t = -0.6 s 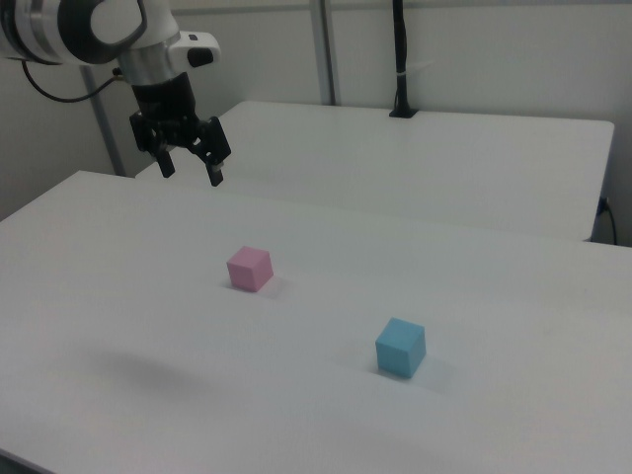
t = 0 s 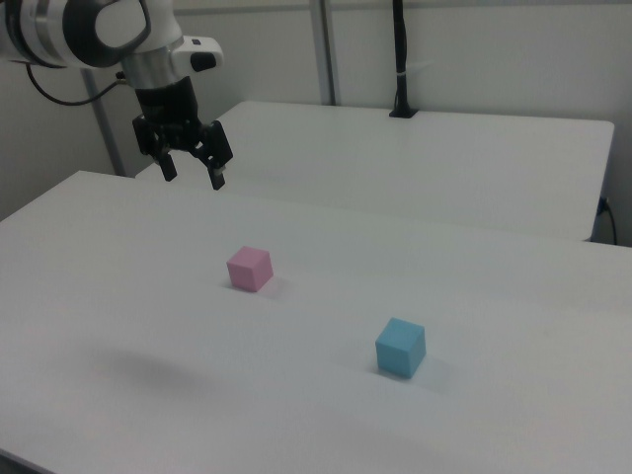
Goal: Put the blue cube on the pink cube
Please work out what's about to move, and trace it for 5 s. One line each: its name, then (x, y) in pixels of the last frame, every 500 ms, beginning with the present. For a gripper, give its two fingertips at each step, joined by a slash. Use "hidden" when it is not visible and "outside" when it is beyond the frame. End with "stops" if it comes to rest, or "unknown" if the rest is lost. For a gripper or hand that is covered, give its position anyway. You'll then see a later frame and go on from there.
blue cube: (401, 348) (401, 348) (401, 348) (401, 348) (401, 348) (401, 348) (401, 348) (401, 348) (392, 341) (341, 303) (289, 265)
gripper: (220, 186)/(176, 179) (220, 186)/(176, 179) (220, 186)/(176, 179) (227, 195)/(182, 188) (279, 208)/(229, 205) (371, 248)/(317, 245) (415, 305)/(364, 299) (433, 337)/(385, 329) (421, 353)/(377, 344) (373, 315)/(347, 307) (281, 250)/(259, 243)

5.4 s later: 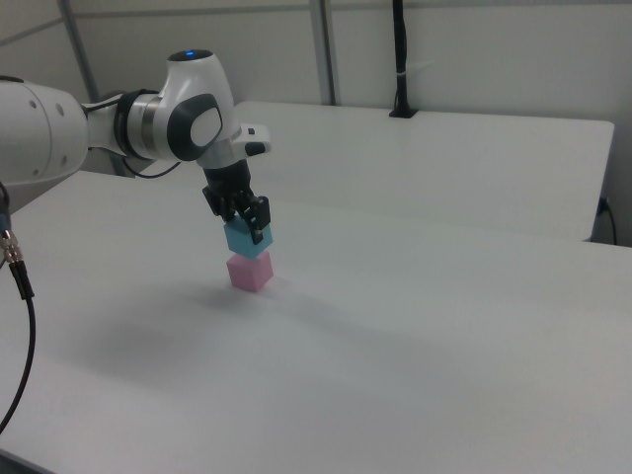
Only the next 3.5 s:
gripper: (260, 242)/(239, 235) (258, 248)/(238, 243) (252, 248)/(229, 242) (263, 242)/(230, 236) (245, 192)/(212, 182) (247, 169)/(211, 157) (248, 170)/(202, 162) (230, 170)/(188, 162)

